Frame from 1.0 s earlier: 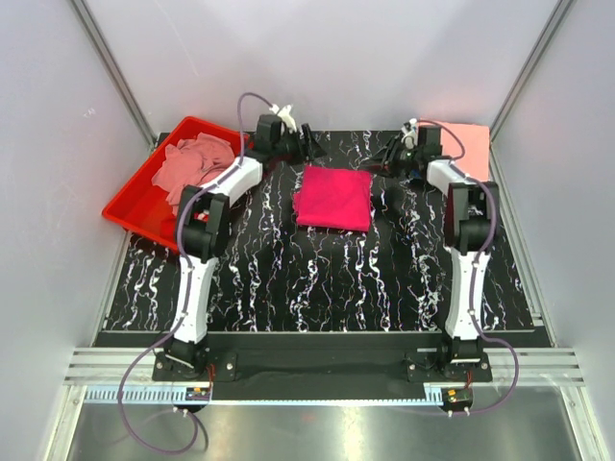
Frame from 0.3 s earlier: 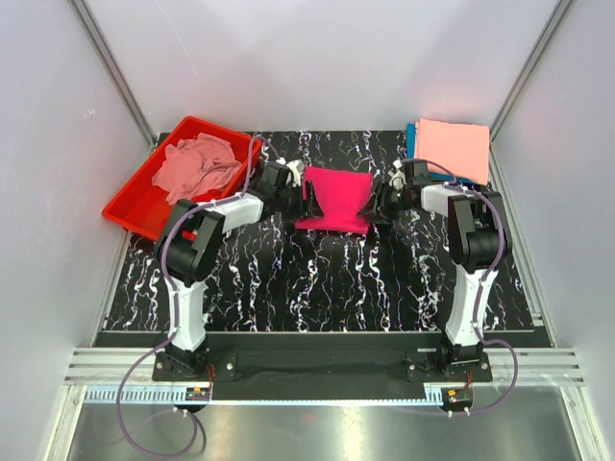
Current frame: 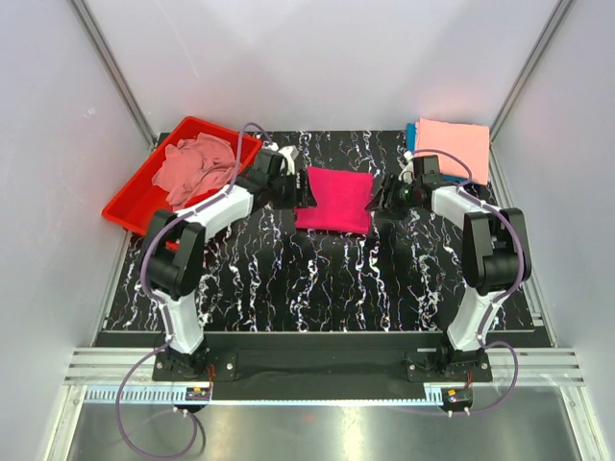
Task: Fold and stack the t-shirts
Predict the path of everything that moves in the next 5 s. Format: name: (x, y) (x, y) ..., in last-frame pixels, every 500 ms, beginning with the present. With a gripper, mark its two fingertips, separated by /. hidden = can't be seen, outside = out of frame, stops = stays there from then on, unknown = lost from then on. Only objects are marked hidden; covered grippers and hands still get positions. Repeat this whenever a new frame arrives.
folded magenta t-shirt: (334, 199) (334, 199) (337, 204) (340, 210) (341, 210) (343, 210) (343, 210) (343, 210) (344, 209) (367, 198) (390, 187)
left gripper: (316, 205)/(299, 207) (308, 217)/(295, 221) (299, 226)/(291, 229) (293, 229)/(287, 232) (313, 218)/(298, 221) (318, 227)/(307, 230) (318, 227)/(307, 230) (318, 227)/(307, 230) (317, 227)/(306, 229) (302, 225)/(292, 228) (287, 223)/(278, 226)
right gripper: (366, 208)/(379, 213) (365, 221)/(374, 225) (366, 237)/(373, 240) (366, 239)/(378, 244) (367, 198)/(385, 205) (368, 189)/(387, 199) (361, 187)/(383, 197) (361, 190)/(383, 198) (372, 200)/(380, 203) (389, 181)/(395, 183) (405, 162)/(410, 164)

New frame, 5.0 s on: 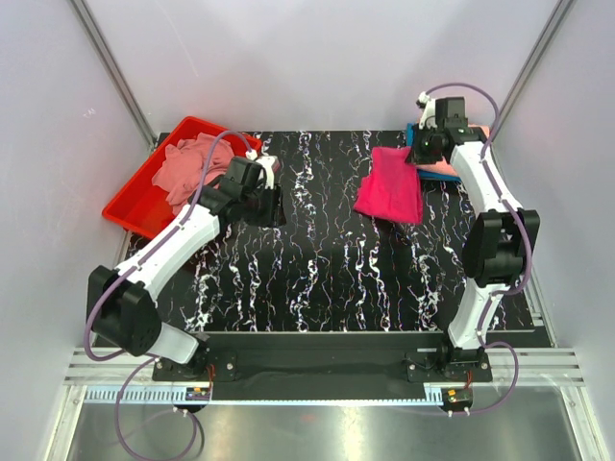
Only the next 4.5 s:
folded magenta t-shirt: (391, 186) (410, 160) (427, 151) (443, 148) (448, 141) (449, 146) stops
left gripper: (286, 223)/(277, 226) (289, 224)/(279, 227) (290, 224)/(280, 227) (292, 225)/(281, 228) (294, 226)/(282, 228) (294, 227)/(283, 229) (292, 221)/(277, 230) (290, 215)/(271, 230) (253, 209)/(232, 244) (246, 233)/(223, 268)
right gripper: (406, 160)/(411, 162) (422, 135)/(426, 138) (444, 127)/(449, 130) (469, 124)/(473, 129) (477, 117)/(482, 124) (479, 119)/(484, 127) (467, 116)/(483, 127) (458, 128)/(479, 140) (416, 199)/(440, 221) (408, 219)/(433, 247)

